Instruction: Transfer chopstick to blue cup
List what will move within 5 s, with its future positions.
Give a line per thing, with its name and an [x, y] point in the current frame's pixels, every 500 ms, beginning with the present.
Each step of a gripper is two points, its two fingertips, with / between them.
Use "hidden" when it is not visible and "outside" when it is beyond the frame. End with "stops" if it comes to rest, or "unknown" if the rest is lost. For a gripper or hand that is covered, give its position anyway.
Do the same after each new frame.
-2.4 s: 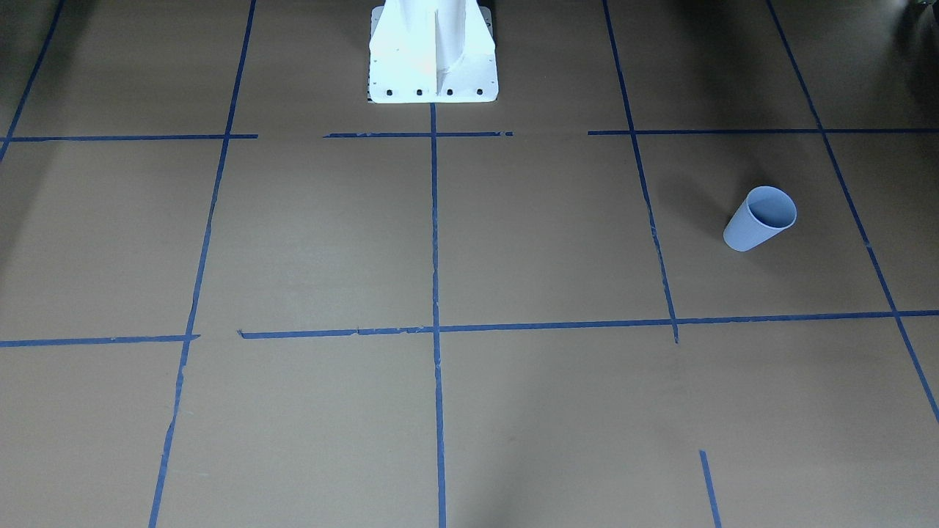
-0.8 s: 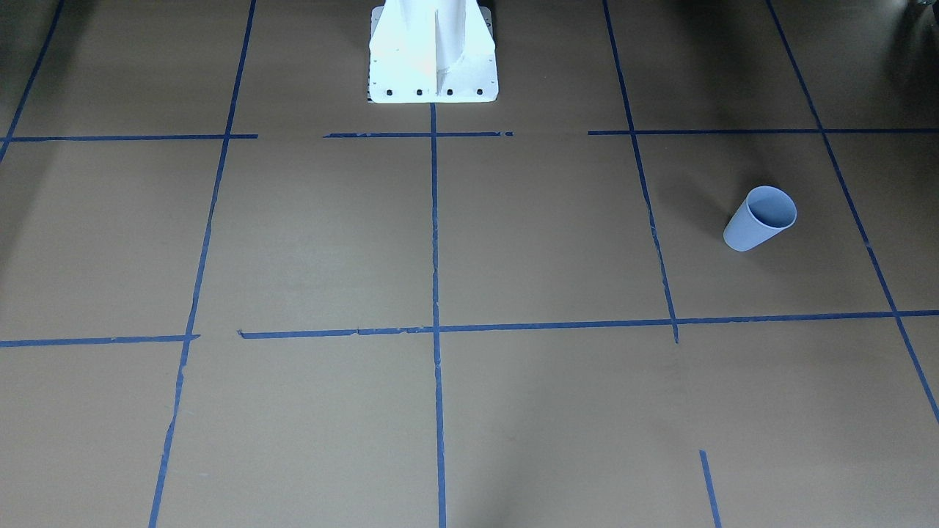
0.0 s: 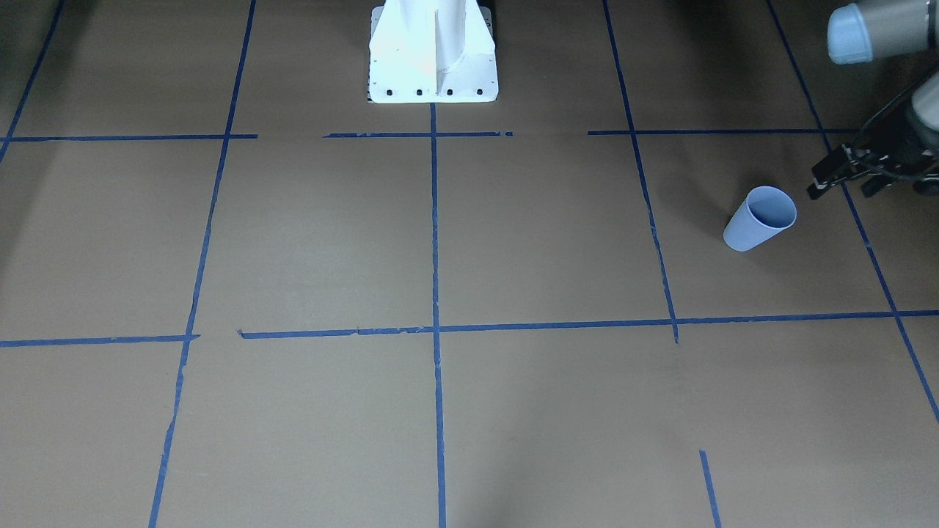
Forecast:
blue cup: [760, 219] [760, 219] [760, 219] [730, 209] [669, 190] [607, 172] [522, 190] [428, 224] stops
robot's left gripper: [859, 194]/[809, 196] [823, 207]/[776, 209] [805, 207]/[761, 209] [784, 214]/[773, 214] [768, 196]/[765, 196] [672, 167]/[669, 167] [494, 177]/[491, 177] [452, 216]/[450, 216] [451, 219]/[445, 220] [479, 215]/[436, 221] [545, 193]/[486, 200]

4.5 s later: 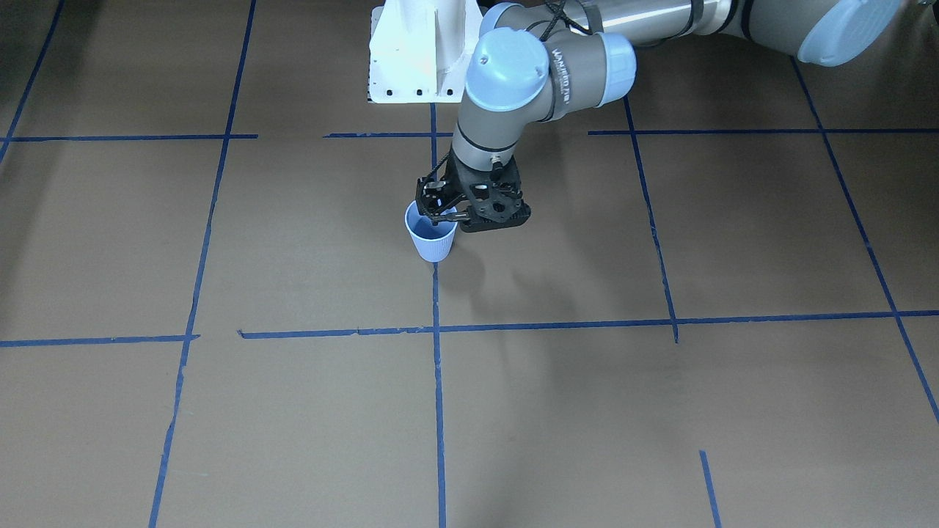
robot's left gripper: [476, 216]/[435, 222] [540, 194]/[481, 202] [582, 183]/[522, 190] [584, 176]/[523, 181] [587, 172]/[527, 177] [607, 166]/[548, 171] [617, 167]/[557, 172] [616, 164]/[556, 169] [622, 158]/[562, 162] [683, 164]/[623, 168] [860, 183]/[790, 182]

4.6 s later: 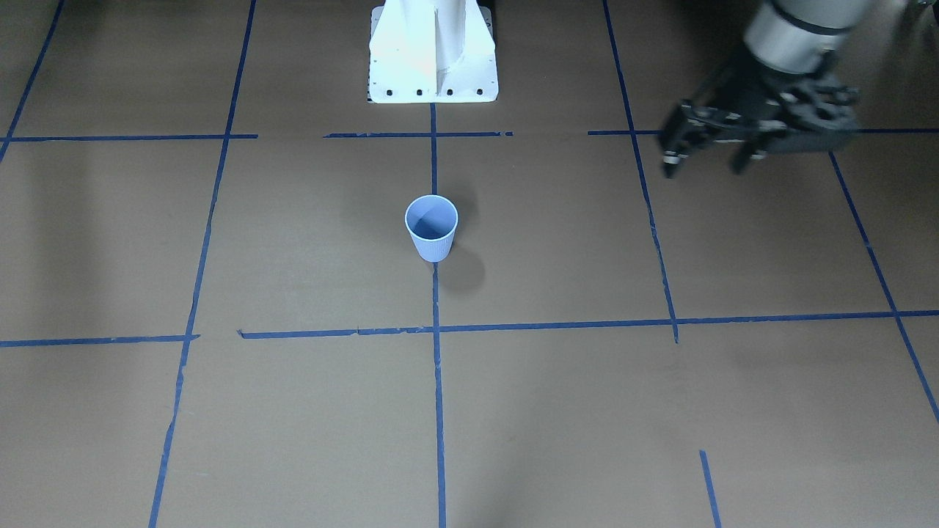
pink chopstick: hidden hidden hidden [275, 161] [393, 162] [428, 172] [442, 182] [444, 186] stops
robot's left gripper: [722, 172]/[659, 176] [888, 181]/[817, 180] outside/[914, 176] outside outside outside outside outside outside outside outside
robot's right gripper: outside outside [115, 106]/[111, 105] [308, 110]/[304, 109] [405, 117]/[401, 116] [446, 128]/[442, 128] [451, 139]/[446, 138] [470, 145]/[426, 138] [399, 147]/[333, 144] [193, 181]/[117, 184] [36, 209]/outside

